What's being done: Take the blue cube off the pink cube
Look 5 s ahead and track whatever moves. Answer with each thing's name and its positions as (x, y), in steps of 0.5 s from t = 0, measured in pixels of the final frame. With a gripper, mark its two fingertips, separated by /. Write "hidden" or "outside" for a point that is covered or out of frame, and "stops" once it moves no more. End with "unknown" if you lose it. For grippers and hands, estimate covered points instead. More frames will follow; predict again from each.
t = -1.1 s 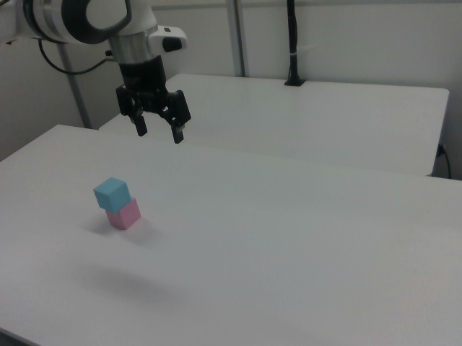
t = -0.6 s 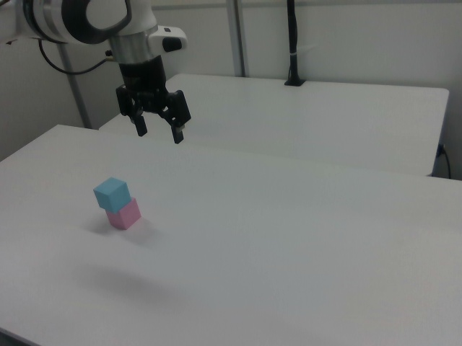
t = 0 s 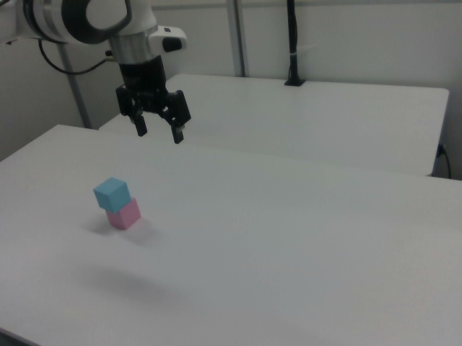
blue cube: (113, 195) (113, 195) (113, 195) (113, 195) (113, 195) (113, 195) (112, 195) (112, 195) (114, 189) (137, 199) (171, 220)
gripper: (179, 142)/(146, 136) (179, 142)/(146, 136) (178, 143)/(145, 137) (161, 148)/(129, 142) (129, 171)/(103, 160) (121, 186)/(100, 175) (120, 193)/(99, 183) (119, 198)/(102, 189) (112, 192)/(99, 188) (154, 200)/(138, 197) (183, 222)/(166, 219)

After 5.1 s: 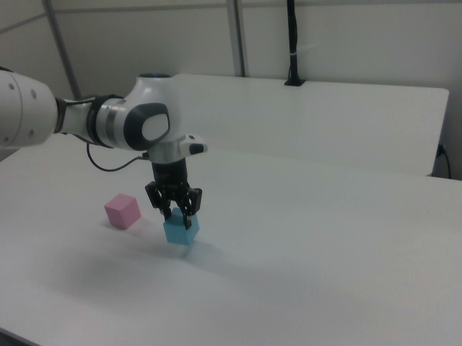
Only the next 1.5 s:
blue cube: (181, 226) (187, 234) (191, 238) (191, 238)
gripper: (188, 228)/(171, 225) (202, 236)/(176, 231) (190, 182)/(161, 176) (135, 154)/(110, 146)

